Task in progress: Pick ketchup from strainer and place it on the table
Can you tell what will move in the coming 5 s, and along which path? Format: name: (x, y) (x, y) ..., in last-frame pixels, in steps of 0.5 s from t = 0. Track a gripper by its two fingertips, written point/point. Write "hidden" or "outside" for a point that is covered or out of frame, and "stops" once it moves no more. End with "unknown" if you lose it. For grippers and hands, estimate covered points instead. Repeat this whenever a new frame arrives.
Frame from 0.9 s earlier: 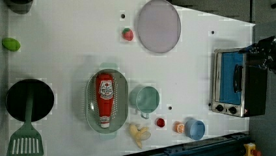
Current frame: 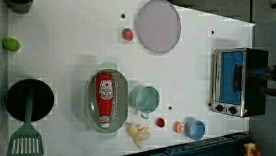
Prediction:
red ketchup bottle: (105, 99) (105, 99) (105, 99) (105, 99) (105, 99) (106, 98) (108, 97) (116, 100) (130, 98) (166, 88) (202, 77)
black robot gripper: (245, 73)/(253, 73) (173, 92)/(179, 92) (124, 108)/(131, 108) (107, 105)/(115, 105) (100, 102)/(112, 101) (99, 99)/(112, 98) (100, 96)/(112, 96) (107, 98)/(118, 98) (121, 94)/(132, 95) (158, 83)/(168, 84) (194, 72)/(204, 73)

